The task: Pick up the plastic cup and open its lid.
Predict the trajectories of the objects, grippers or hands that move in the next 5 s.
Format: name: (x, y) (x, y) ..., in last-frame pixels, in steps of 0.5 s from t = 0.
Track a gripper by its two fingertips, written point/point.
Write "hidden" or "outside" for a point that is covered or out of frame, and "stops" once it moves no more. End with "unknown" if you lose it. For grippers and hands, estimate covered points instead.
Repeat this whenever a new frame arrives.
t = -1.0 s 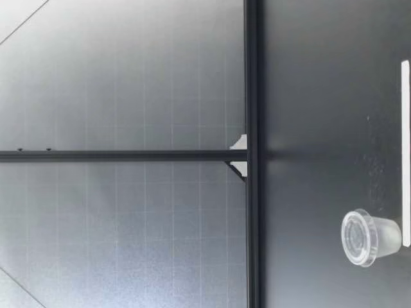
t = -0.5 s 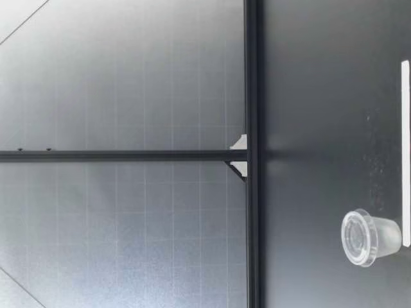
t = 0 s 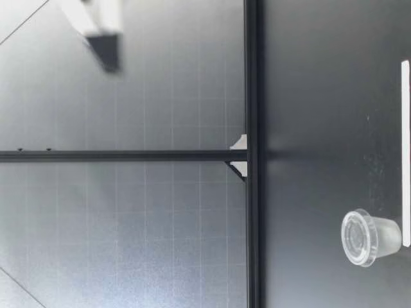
translucent plastic cup: (374, 237) (374, 237) (374, 237) (374, 237) (375, 236) (374, 234) (372, 232) (364, 234) (328, 226) (138, 184) (118, 156)
clear plastic lid: (359, 237) (359, 237) (359, 237) (359, 237) (359, 236) (363, 229) (370, 219) (362, 223) (323, 214) (125, 180) (102, 152)
robot's left gripper: outside outside (343, 273)/(380, 296) (356, 245)/(395, 262) (363, 236)/(403, 251) (367, 232)/(404, 246) (363, 225)/(399, 238) (371, 225)/(397, 234) (335, 218)/(353, 224) (164, 181)/(163, 185) (132, 152)/(123, 155)
robot's right gripper: (87, 53)/(87, 53) (180, 142)/(180, 142) (222, 185)/(222, 185) (276, 210)/(276, 210) (313, 220)/(313, 220) (338, 207)/(338, 207) (344, 205)/(344, 205) (349, 208)/(349, 208) (186, 167)/(186, 167) (57, 86)/(47, 91) (111, 91)/(48, 94)

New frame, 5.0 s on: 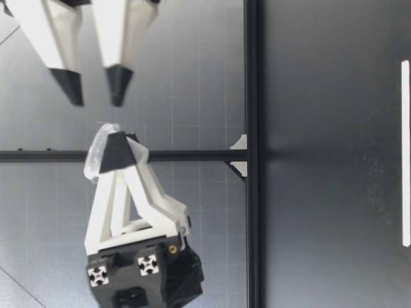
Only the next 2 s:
translucent plastic cup: (118, 156) (120, 159) (132, 161) (145, 163) (156, 165)
clear plastic lid: (102, 152) (105, 154) (178, 163) (268, 172) (340, 180)
robot's left gripper: (132, 152)/(123, 155) (133, 153)/(124, 156) (152, 161)/(146, 166) (169, 160)/(169, 164) (169, 161)/(172, 165)
robot's right gripper: (111, 91)/(48, 94) (128, 113)/(65, 114) (58, 97)/outside (66, 64)/(40, 69) (64, 39)/(79, 55)

